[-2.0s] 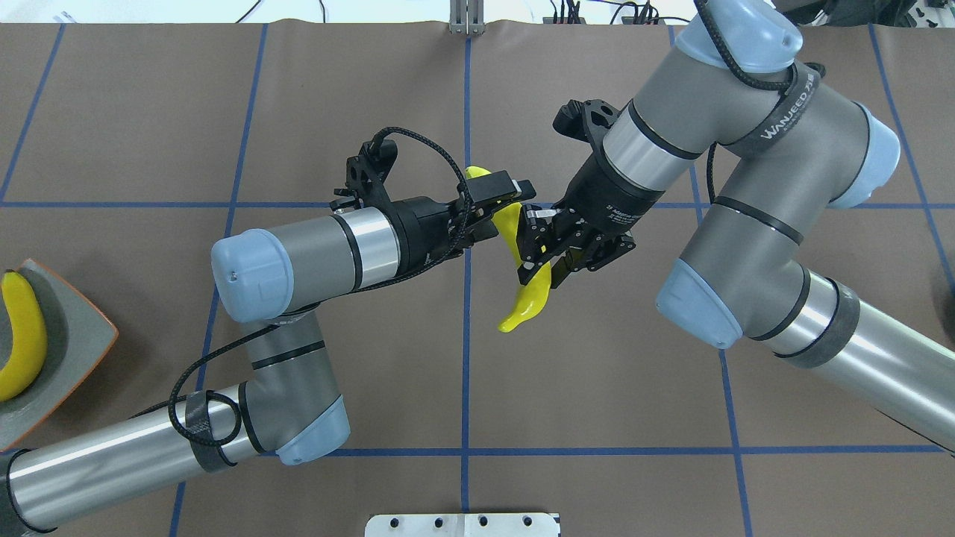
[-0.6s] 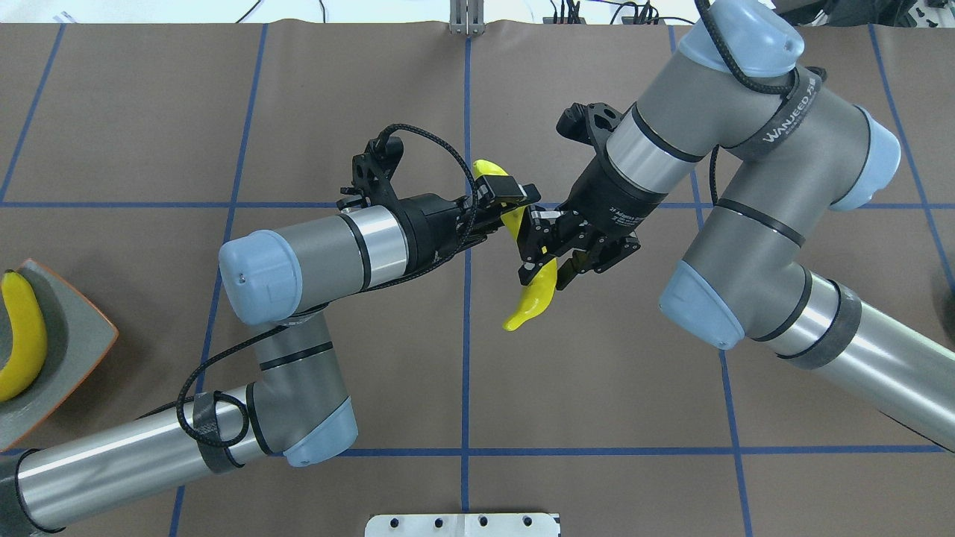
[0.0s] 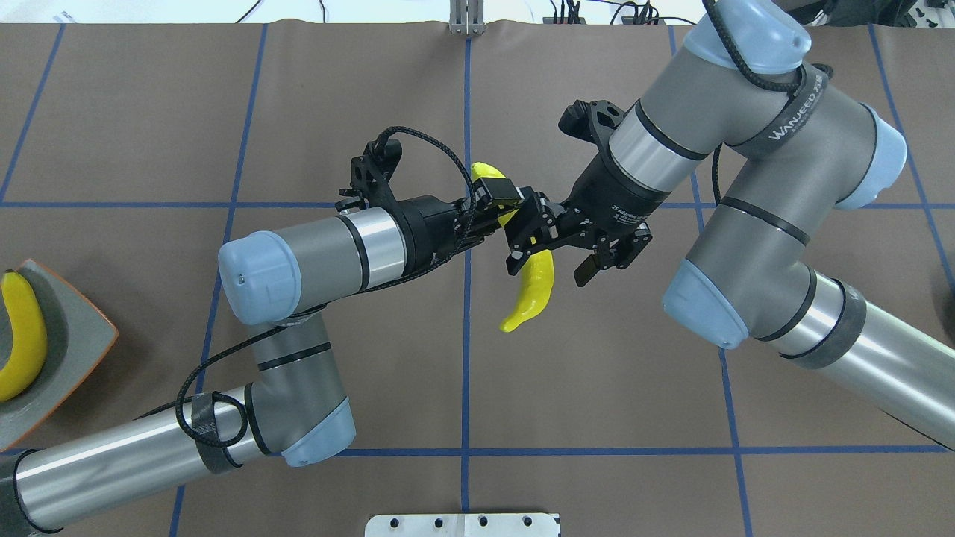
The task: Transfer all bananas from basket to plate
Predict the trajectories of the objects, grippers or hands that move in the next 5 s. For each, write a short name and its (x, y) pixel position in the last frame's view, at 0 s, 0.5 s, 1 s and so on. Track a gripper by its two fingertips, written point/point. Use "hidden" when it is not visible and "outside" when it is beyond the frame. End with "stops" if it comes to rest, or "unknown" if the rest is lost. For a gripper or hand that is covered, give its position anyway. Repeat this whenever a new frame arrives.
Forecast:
slender yellow banana: (527, 248) (504, 241) (440, 222) (281, 225) (131, 253) (22, 288) (22, 303) (26, 315) (37, 325) (45, 332) (45, 330)
robot's left gripper: (517, 212)/(533, 196) (499, 209)/(514, 194) (436, 199)/(451, 184) (279, 185)/(301, 174) (114, 230)/(143, 227) (27, 262)/(59, 261) (27, 279)/(58, 277) (27, 286)/(59, 284) (9, 283)/(76, 281) (31, 263)/(96, 265) (51, 225)/(116, 228)
robot's right gripper: (513, 271)/(575, 281) (544, 242)/(606, 258) (654, 164)/(710, 190) (751, 153)/(808, 165) (779, 171)/(836, 178) (783, 175)/(840, 182) (784, 177)/(841, 184) (784, 178)/(841, 185) (783, 177)/(840, 184) (808, 173)/(864, 176) (894, 164)/(950, 154)

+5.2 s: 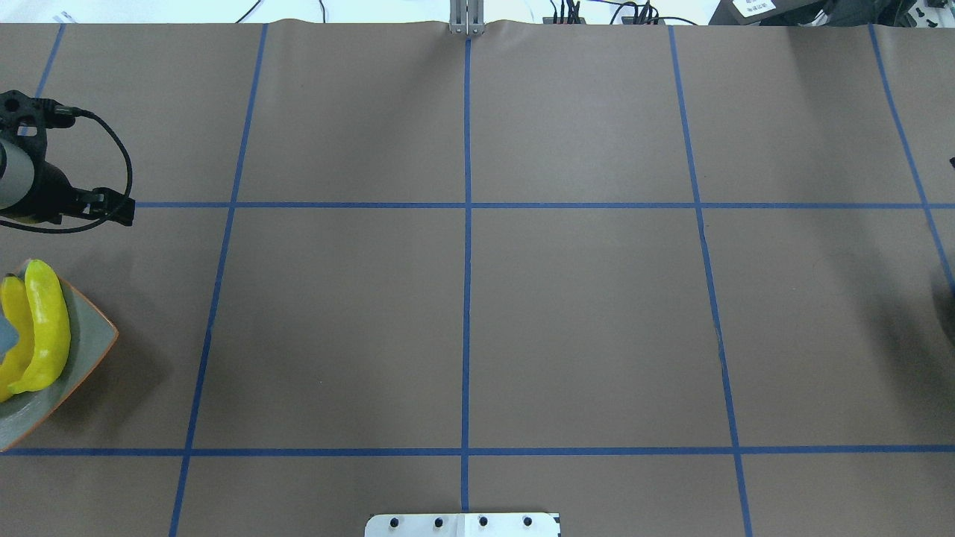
robot's left gripper: (62, 216)/(128, 219) (71, 210)/(136, 213) (78, 207)/(143, 210) (85, 203)/(149, 206) (93, 197)/(157, 201) (95, 197)/(159, 200) (96, 196)/(160, 200) stops
robot's right gripper: (953, 166)/outside outside outside outside outside outside outside outside outside outside outside

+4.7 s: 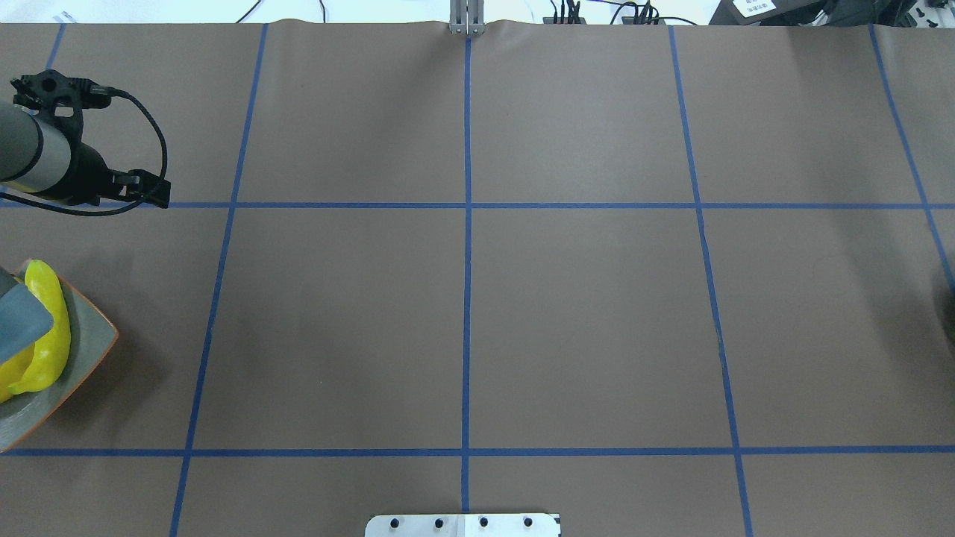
dark-tipped yellow banana: hidden hidden (771, 77) (614, 129) (512, 180) (461, 208) (452, 216) (451, 218) (452, 218) stops
robot's left gripper: (102, 197)/(165, 201) (105, 198)/(168, 201) (126, 184)/(187, 188) (210, 156)/(268, 155) (320, 163)/(366, 149) (385, 172)/(424, 147) (412, 174)/(449, 142) (424, 191)/(460, 160) (443, 222)/(481, 194) (456, 227)/(480, 209) (458, 226)/(476, 212)
robot's right gripper: outside outside (759, 131)/(780, 128) (596, 188)/(618, 191) (492, 239)/(516, 243) (439, 270)/(465, 273) (432, 277)/(458, 279) (430, 277)/(456, 279) (430, 277)/(457, 279) (435, 278)/(461, 281) (439, 279)/(471, 284)

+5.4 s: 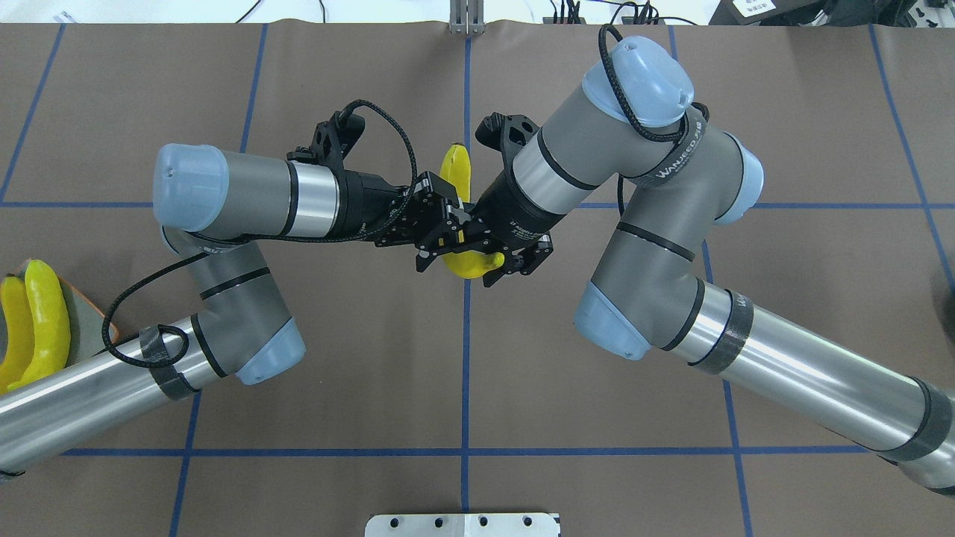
dark-tipped yellow banana: (461, 218) (457, 216) (437, 213) (406, 208) (265, 176) (161, 228) (81, 275) (49, 300) (43, 308) (44, 312) (54, 315)
robot's left gripper: (459, 225)/(474, 213) (456, 226)/(471, 214) (450, 226)/(464, 215) (416, 219)/(430, 208) (274, 190)/(286, 177) (169, 240)/(182, 228) (89, 287)/(102, 275) (52, 309)/(67, 299) (46, 319)/(61, 309) stops
robot's right gripper: (422, 268)/(481, 282) (419, 261)/(481, 278) (465, 236)/(526, 256) (558, 171)/(614, 201) (648, 142)/(699, 171) (709, 160)/(761, 175) (751, 182)/(805, 185) (760, 188)/(815, 190) stops

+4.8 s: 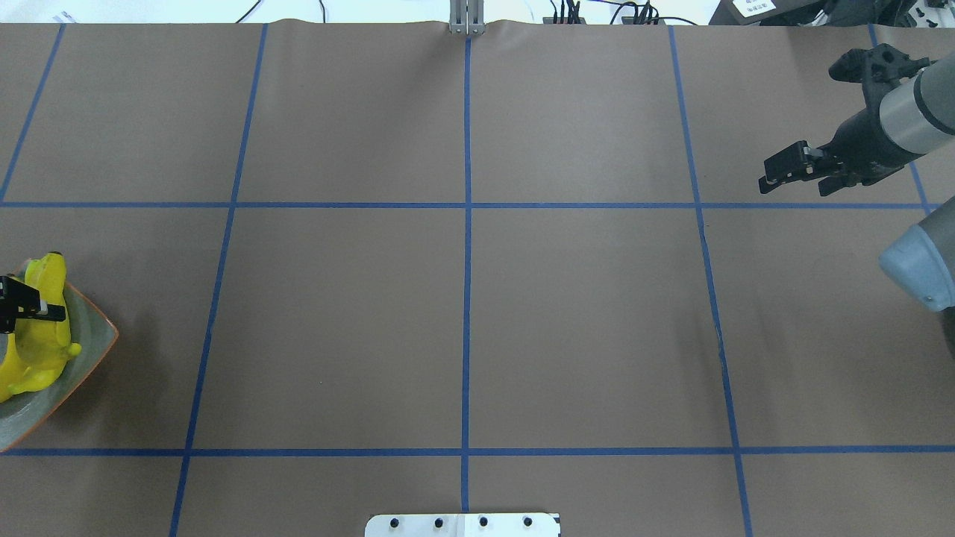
dark-tipped yellow banana: (45, 315) (66, 319) (58, 331) stops
robot's left gripper: (50, 323)/(65, 313) (43, 322)/(68, 308) (28, 324)/(69, 302) (10, 312)/(51, 294) outside/(27, 256) outside/(12, 211) outside/(18, 203) outside/(18, 198) outside/(25, 191) stops
robot's right gripper: (763, 189)/(819, 190) (763, 190)/(818, 192) (764, 191)/(819, 192) (801, 197)/(855, 194) (890, 199)/(944, 187) outside outside outside outside outside outside

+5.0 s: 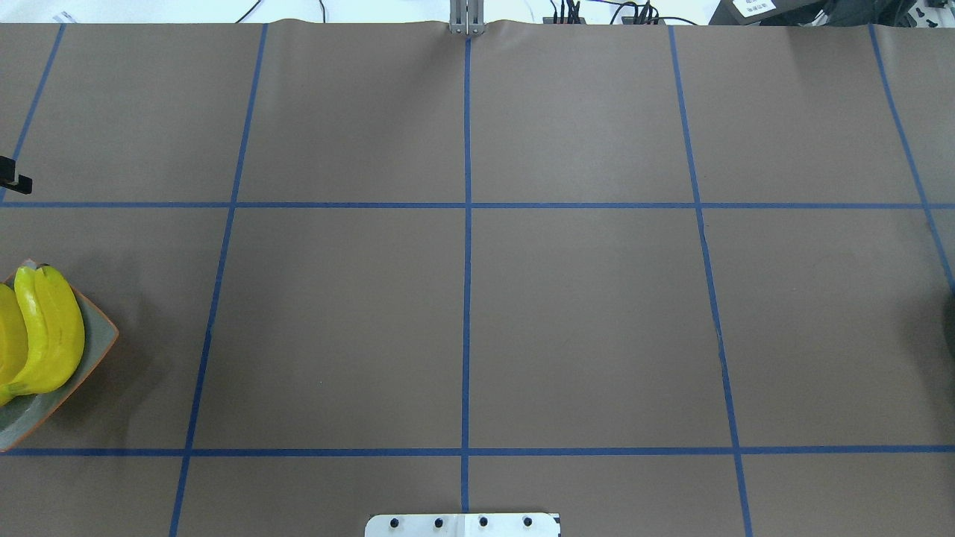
long-stemmed yellow banana: hidden hidden hidden hidden hidden hidden hidden (948, 161) (871, 157) (698, 192) (609, 241)
robot's left gripper: outside/(29, 187) outside/(30, 186) outside/(30, 186) outside/(30, 186) outside/(30, 186) outside/(32, 184) outside/(32, 185) outside/(33, 184) outside/(49, 168) (48, 146)/(97, 138) (119, 139)/(160, 125)
robot's right gripper: outside outside outside outside outside outside outside outside (847, 155)/(872, 153) (661, 190)/(688, 191) (568, 238)/(598, 239)

